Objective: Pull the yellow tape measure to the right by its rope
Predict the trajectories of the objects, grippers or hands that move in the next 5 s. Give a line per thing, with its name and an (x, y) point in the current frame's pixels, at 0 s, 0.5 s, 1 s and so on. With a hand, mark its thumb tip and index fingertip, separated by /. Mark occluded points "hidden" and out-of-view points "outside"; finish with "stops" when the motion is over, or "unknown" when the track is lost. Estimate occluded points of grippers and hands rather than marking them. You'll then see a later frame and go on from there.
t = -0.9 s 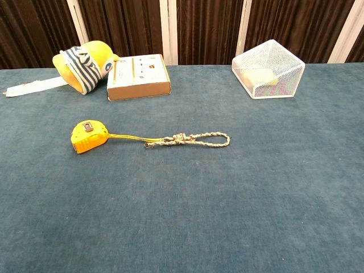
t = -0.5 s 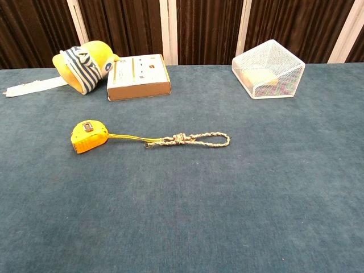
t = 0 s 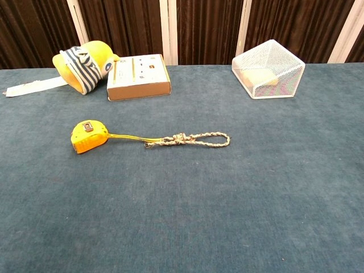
yellow tape measure: (89, 136) (89, 136) (89, 136) (89, 136) (89, 136) (89, 136) (89, 136) (89, 136) (92, 136) (125, 138) (163, 138)
knotted beige rope: (188, 140) (188, 140) (188, 140) (188, 140) (188, 140) (188, 140) (188, 140) (188, 140) (193, 133) (226, 121) (264, 108)
right robot hand: outside outside (277, 121)/(269, 103) (242, 137)/(237, 123) (226, 145)/(223, 134) (222, 148)/(221, 140) (220, 150)/(220, 145) (221, 150)/(221, 146) (228, 135)/(228, 131) (263, 114)/(263, 110) (301, 96)/(303, 93)

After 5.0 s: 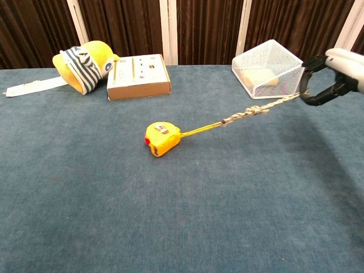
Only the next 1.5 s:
yellow tape measure: (163, 138) (214, 136) (279, 130) (316, 127)
knotted beige rope: (264, 108) (312, 92) (348, 92) hidden
right robot hand: (301, 96)/(303, 93) (352, 71)/(353, 67) outside outside

